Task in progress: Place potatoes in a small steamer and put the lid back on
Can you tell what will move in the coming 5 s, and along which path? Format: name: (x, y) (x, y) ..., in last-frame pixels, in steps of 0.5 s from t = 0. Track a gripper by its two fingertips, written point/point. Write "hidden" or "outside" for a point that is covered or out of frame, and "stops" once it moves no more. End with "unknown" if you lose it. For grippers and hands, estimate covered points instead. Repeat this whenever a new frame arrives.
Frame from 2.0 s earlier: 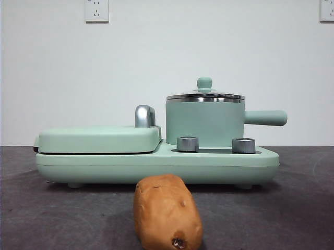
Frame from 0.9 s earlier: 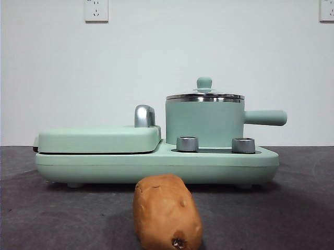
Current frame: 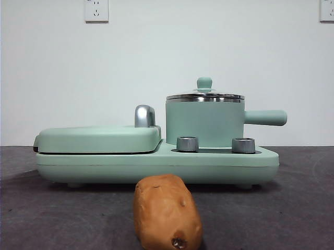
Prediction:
glass lid with green knob: (205, 93) (205, 93) (205, 93) (205, 93) (205, 93) (205, 93) (205, 93) (205, 93) (205, 93) (200, 77) (156, 46)
left gripper: outside outside (47, 3)/(78, 0) (55, 11)/(87, 0) (91, 32)/(125, 3) (145, 58)/(181, 24) (175, 79)/(212, 62) (193, 88)/(222, 82) (198, 87)/(216, 84) (192, 68)/(209, 65) (149, 32)/(167, 32)

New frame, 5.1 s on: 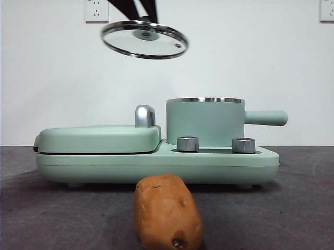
glass lid with green knob: (145, 40) (86, 36) (49, 27) (36, 25) (30, 21) stops
orange-brown potato: (168, 214) (168, 214) (168, 214) (168, 214) (168, 214) (168, 214) (168, 214) (169, 214) (170, 215) (180, 132) (182, 74)
left gripper: (138, 24)/(156, 25) (80, 20)/(100, 23) (41, 12)/(63, 11) (25, 9)/(47, 7) (19, 4)/(40, 2) stops
right gripper: outside outside outside outside (240, 22)/(288, 62) (158, 97)/(225, 119) (120, 162)/(200, 166) (123, 197)/(197, 190) (138, 221)/(193, 204) (154, 136)/(199, 123) (163, 74)/(199, 72)

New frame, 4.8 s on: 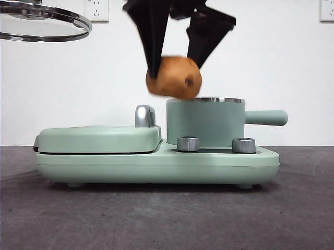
glass lid with green knob: (31, 20) (31, 20) (31, 22) (32, 26) (32, 26) (32, 26) (36, 34) (42, 37) (53, 32) (86, 41) (142, 54)
orange-brown potato: (174, 78) (195, 67) (203, 83) (204, 106) hidden hidden hidden hidden hidden hidden hidden
left gripper: (19, 3)/(41, 1) (19, 3)/(41, 1) (19, 4)/(42, 3) (19, 8)/(44, 7) (19, 9)/(44, 7) (19, 9)/(44, 8) (23, 17)/(48, 16) (29, 22)/(54, 20) (41, 17)/(64, 14) (76, 28)/(97, 22) (133, 45)/(149, 39)
right gripper: (153, 79)/(193, 74) (181, 66)/(211, 67) (191, 82)/(216, 83) (193, 105)/(215, 105) (193, 110)/(220, 110) (186, 78)/(220, 84) (209, 34)/(250, 46) outside outside outside outside

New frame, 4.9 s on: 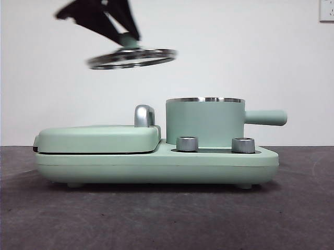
glass lid with green knob: (131, 55) (184, 52) (195, 70) (201, 78) (204, 87) (205, 91) stops
left gripper: (122, 45)/(139, 40) (175, 44)/(190, 37) (187, 62)/(202, 57) (193, 71)/(208, 67) (196, 80)/(212, 78) (198, 85)/(214, 83) (197, 87)/(215, 84) (186, 81)/(217, 75) (128, 39)/(168, 26) (46, 11)/(89, 2) outside

